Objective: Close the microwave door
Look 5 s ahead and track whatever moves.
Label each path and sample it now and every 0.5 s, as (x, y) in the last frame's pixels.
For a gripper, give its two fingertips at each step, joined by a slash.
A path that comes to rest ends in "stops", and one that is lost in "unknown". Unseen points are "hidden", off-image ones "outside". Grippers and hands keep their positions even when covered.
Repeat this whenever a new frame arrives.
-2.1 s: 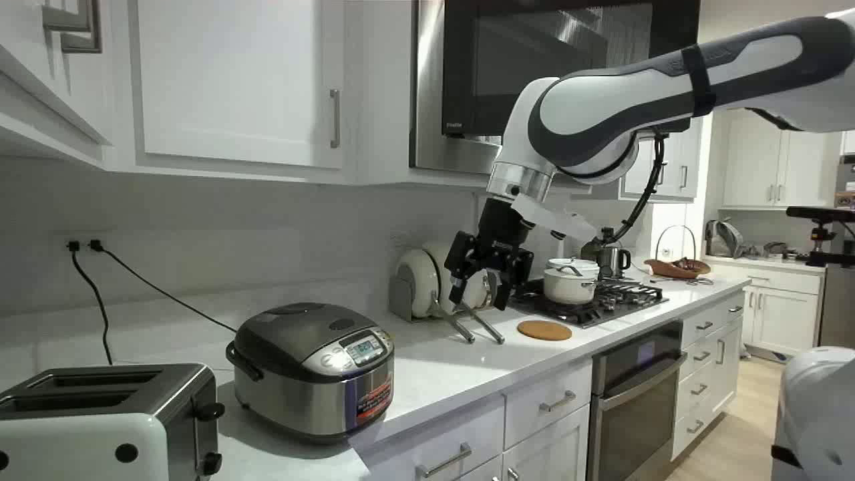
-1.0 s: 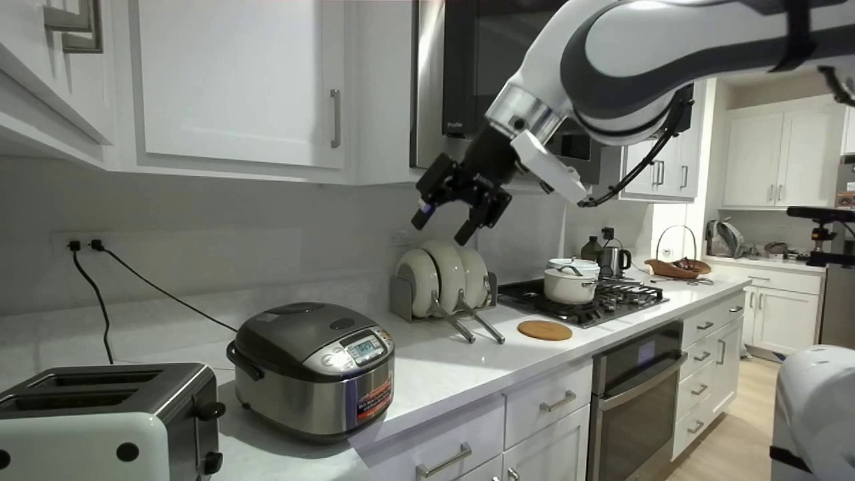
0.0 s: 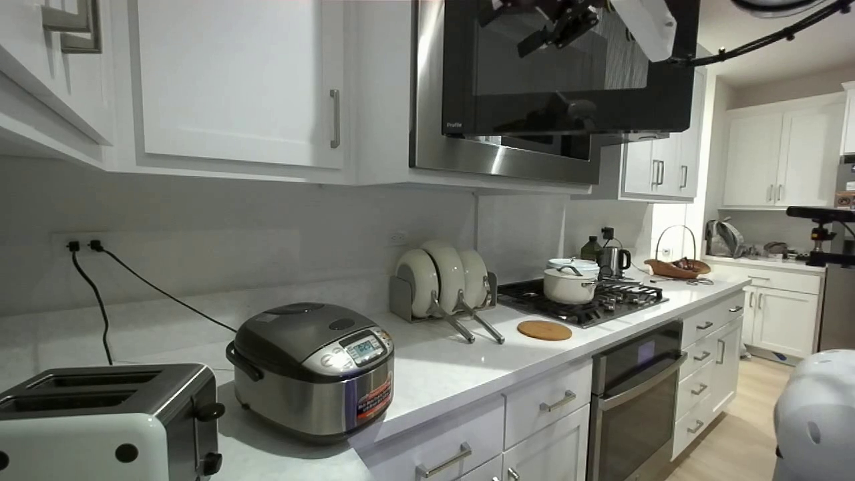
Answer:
black glass microwave door: (566, 53) (566, 53) (566, 53) (566, 53) (566, 53) (566, 54) (566, 55) (562, 60) (558, 64) (553, 68) (547, 71)
gripper: (517, 48)/(481, 20) (548, 20)/(522, 8) (545, 28)/(542, 27) (539, 63)/(538, 63) (534, 80)/(534, 80) (547, 89)/(547, 89) (556, 107)/(556, 107) (563, 120)/(563, 120) (566, 121)/(565, 121) (573, 123)/(572, 123) (581, 125)/(580, 125)

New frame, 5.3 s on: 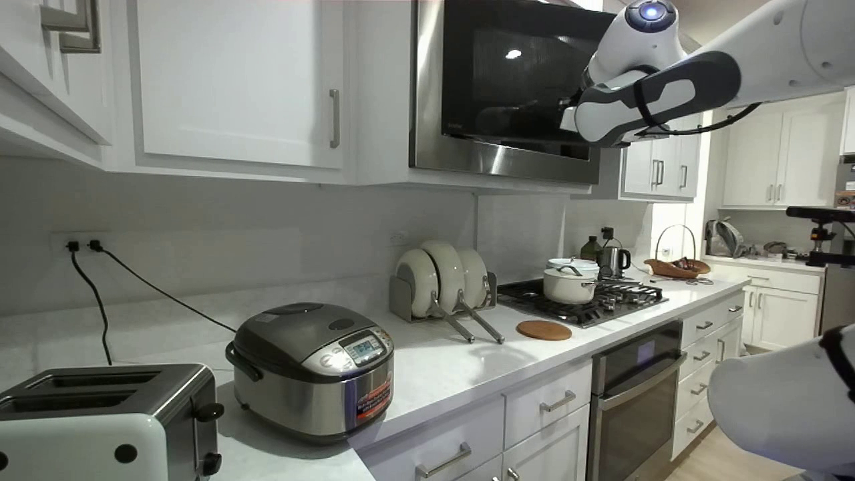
black glass microwave door: (544, 73) (537, 76) (532, 77) (528, 79) stops
gripper: (573, 127)/(573, 126) (556, 131)/(556, 131) (553, 129)/(552, 129) (533, 134)/(533, 133) (529, 131)/(528, 131) (528, 131)/(528, 131) (528, 131)/(528, 131) (532, 132)/(532, 132) (549, 135)/(548, 135) stops

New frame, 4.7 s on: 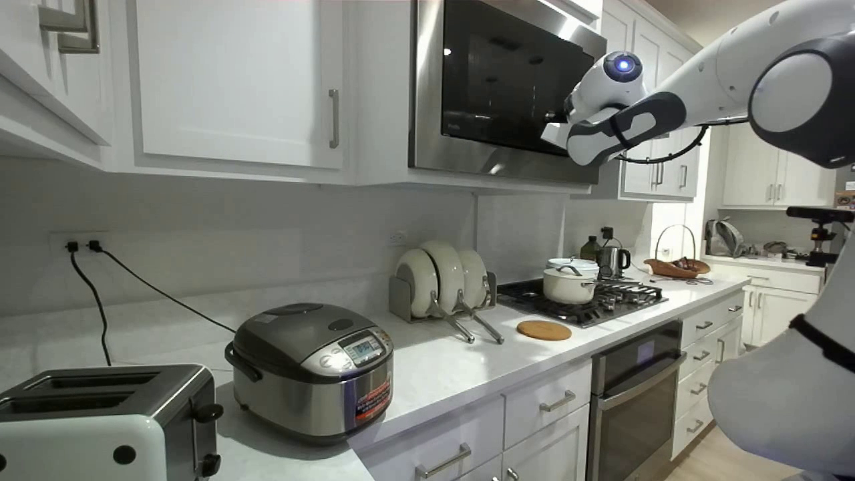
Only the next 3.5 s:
gripper: (554, 136)/(554, 136) (553, 136)/(553, 136) (552, 136)/(552, 136) (549, 137)/(548, 137) (543, 138)/(543, 138) (546, 143)/(538, 139) (554, 141)/(529, 131) (557, 133)/(525, 123)

